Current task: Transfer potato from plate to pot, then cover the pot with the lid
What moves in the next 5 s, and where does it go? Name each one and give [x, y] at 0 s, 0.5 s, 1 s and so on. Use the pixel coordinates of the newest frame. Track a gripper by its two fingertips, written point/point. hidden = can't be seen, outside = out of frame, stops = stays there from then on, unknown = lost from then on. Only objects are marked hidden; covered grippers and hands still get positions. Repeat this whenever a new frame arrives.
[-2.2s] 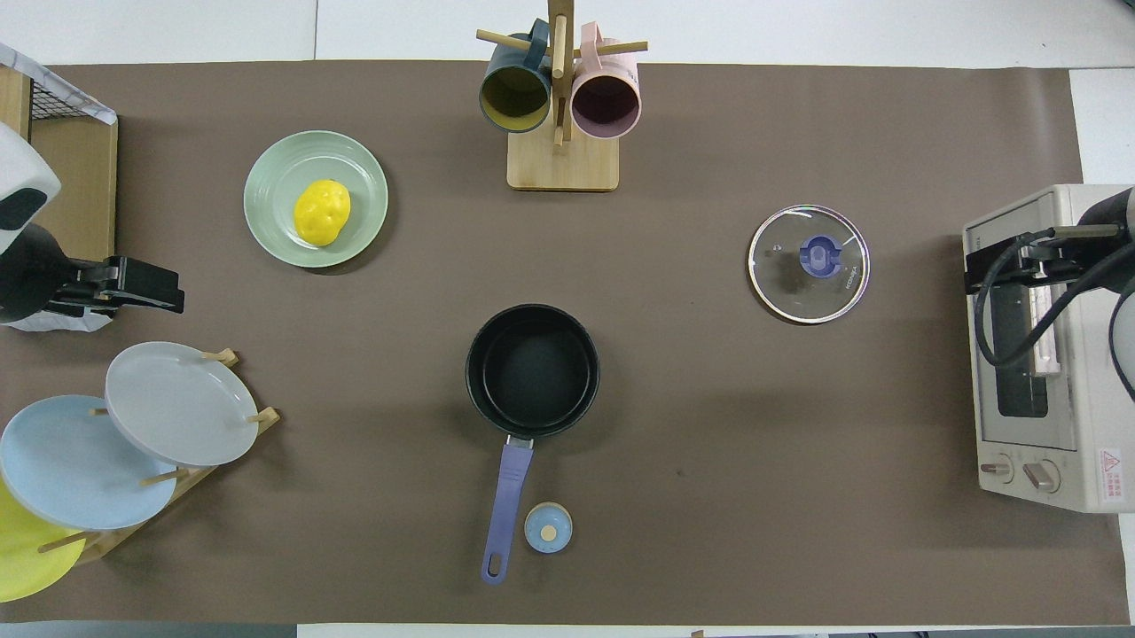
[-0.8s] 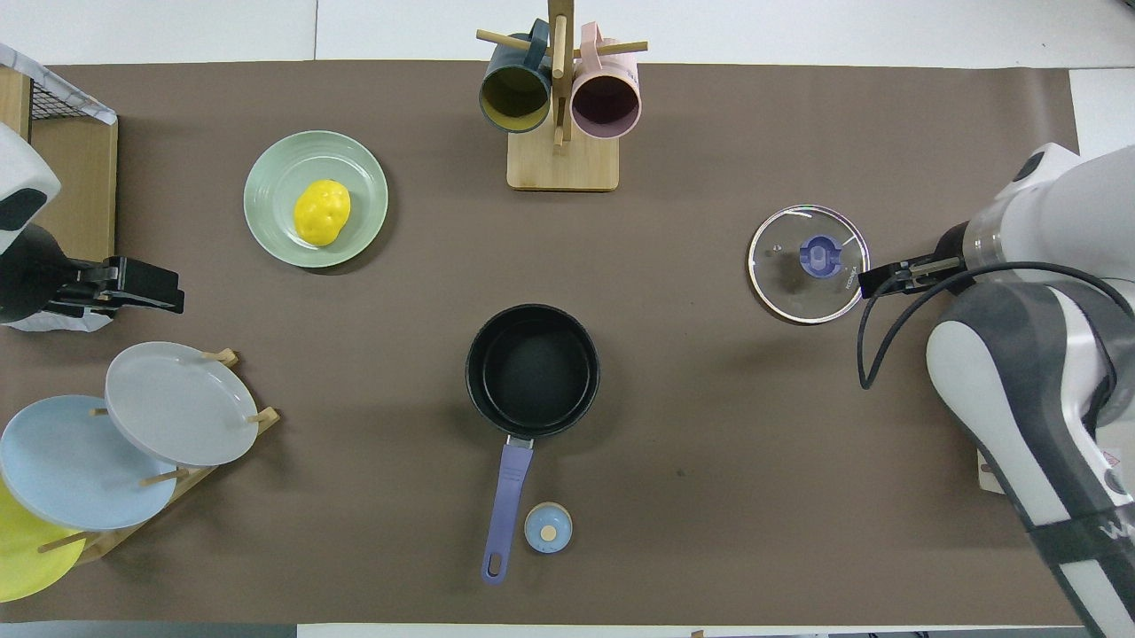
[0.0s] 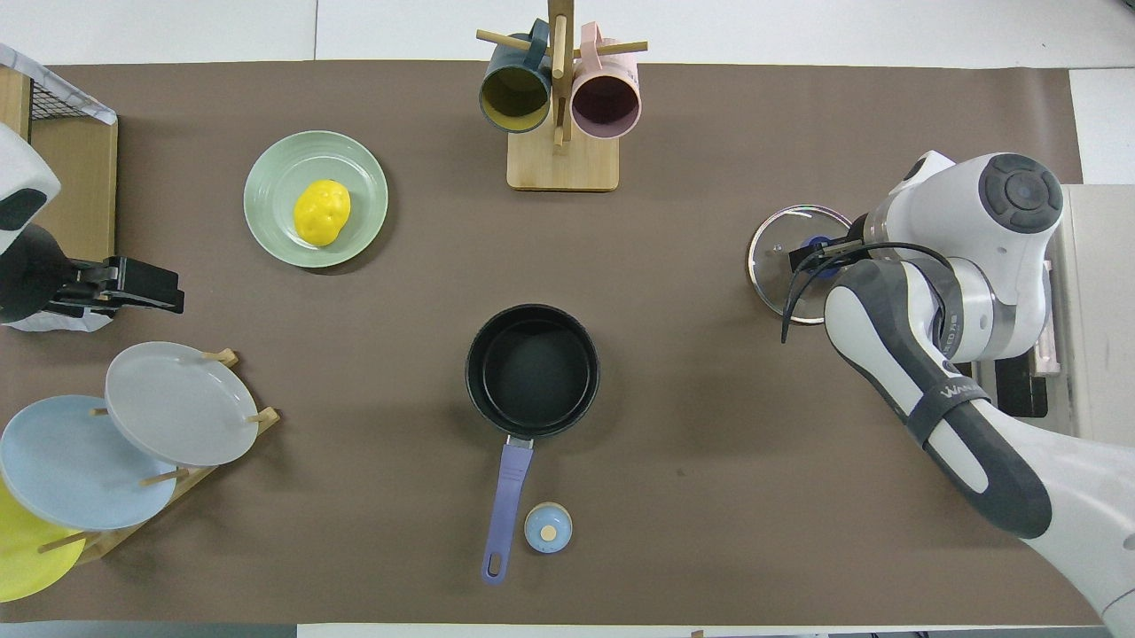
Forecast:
glass lid with blue knob: [809, 264] [809, 264] [809, 264] [809, 264] [810, 264] [809, 262] [801, 265] [804, 267] [846, 264] [882, 266] [885, 269]
robot's left gripper: [173, 300]/[78, 304] [172, 300]/[78, 304] [166, 292]/[71, 297] [194, 250]/[109, 253] [241, 200]/[168, 202] [313, 203]/[248, 196] [334, 209]/[272, 196] [347, 214]/[287, 200] [351, 219]/[292, 203] [339, 215]/[299, 205] [315, 194]/[269, 191]
robot's right gripper: [861, 252]/[800, 263] [847, 251]/[786, 262] [843, 249]/[784, 265] [840, 250]/[792, 267] [837, 252]/[798, 266] [836, 249]/[796, 264] [825, 251]/[786, 267] [823, 252]/[783, 267] [880, 248]/[831, 265] [926, 250]/[870, 267] [926, 251]/[870, 268]

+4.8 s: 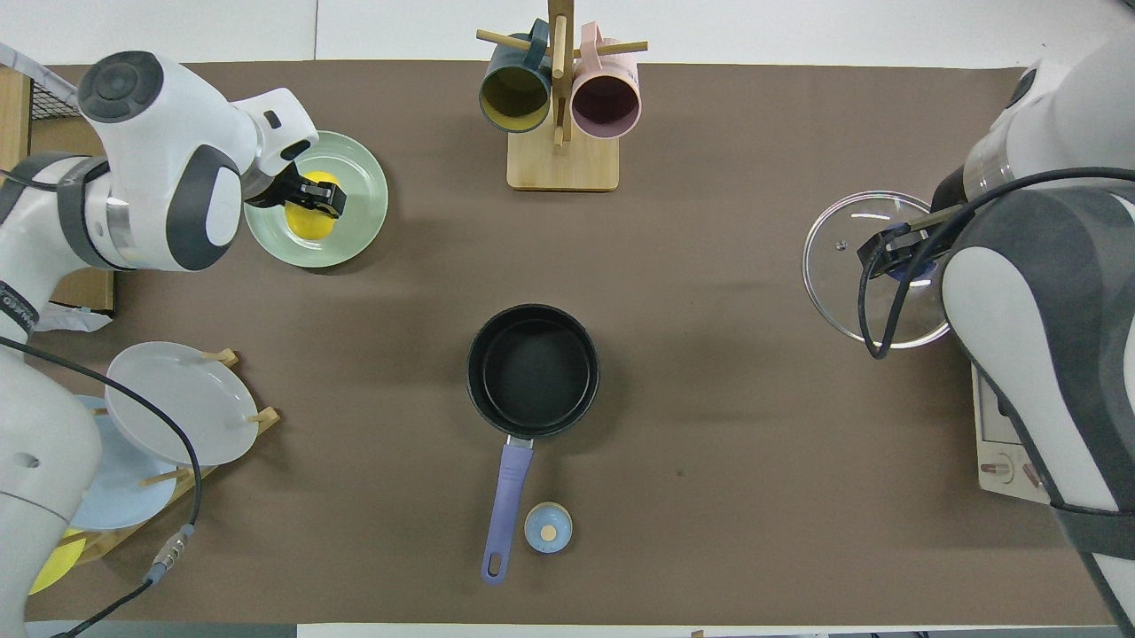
yellow potato: [312, 206] [310, 253] [467, 364] [534, 397] hidden hidden [537, 393] [537, 393] [537, 393] [537, 393] hidden
glass lid with blue knob: [885, 269] [885, 269] [885, 269] [885, 269] [885, 269] [885, 269] [883, 270] [802, 293] [585, 357] [553, 372] [540, 381]
robot's left gripper: [332, 207]/[290, 200] [325, 234]/[272, 237] [491, 361]/[440, 368] [559, 390]/[513, 396] [562, 391]/[518, 396] [562, 391]/[519, 395] [545, 360]/[478, 367] [390, 276]/[307, 286] [202, 265]/[114, 263] [183, 305]/[90, 301] [146, 296]/[50, 295]
robot's right gripper: [926, 251]/[870, 268] [926, 251]/[870, 268] [926, 251]/[870, 268] [926, 251]/[870, 268] [926, 251]/[870, 268] [926, 251]/[870, 268] [925, 251]/[870, 268] [862, 267]/[805, 282] [621, 345]/[562, 354] [581, 370]/[530, 377] [560, 376]/[511, 385]

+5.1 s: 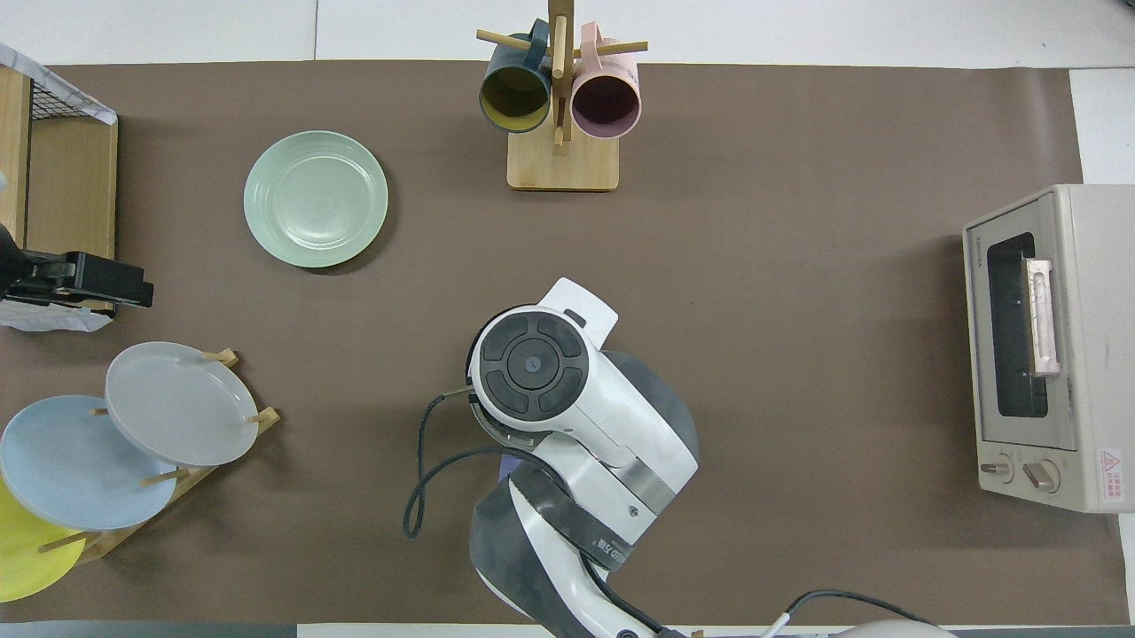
robot's right gripper: [558, 377]/[510, 385] [555, 375]/[507, 384] [552, 373]/[504, 382] [554, 367]/[506, 376] [552, 365]/[504, 372] [551, 365]/[503, 371] [592, 339]/[520, 343] [684, 290]/[602, 291] [812, 297]/[717, 305] [945, 304]/[844, 319] [982, 318]/[882, 328]

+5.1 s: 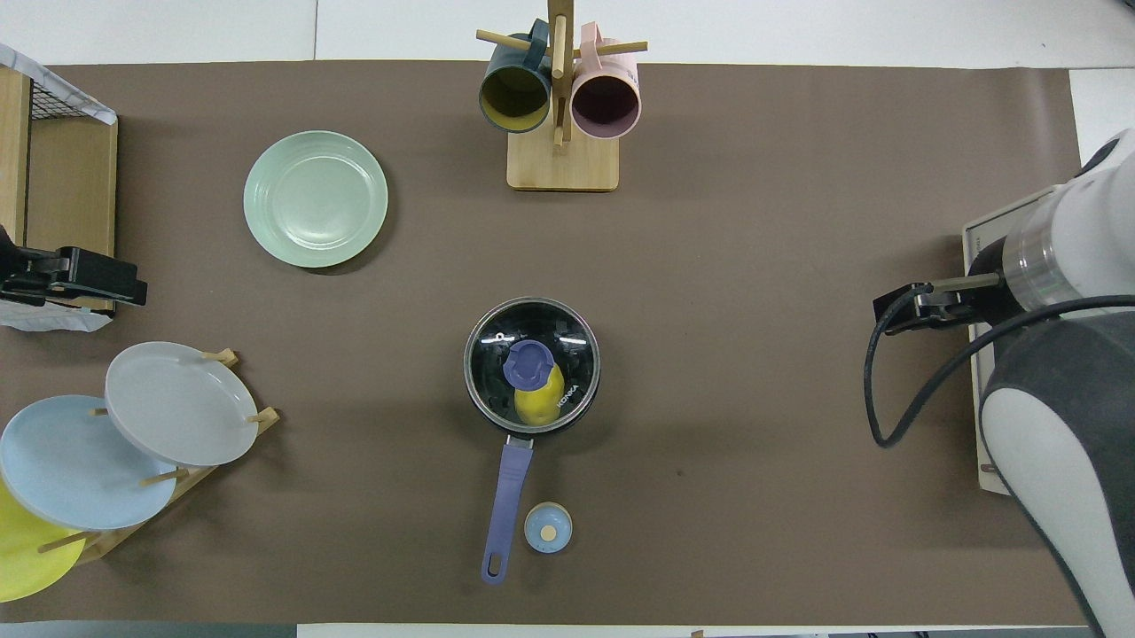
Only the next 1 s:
robot's right gripper: [990, 316]/[890, 324] [1010, 304]/[911, 313] [1048, 296]/[950, 304]

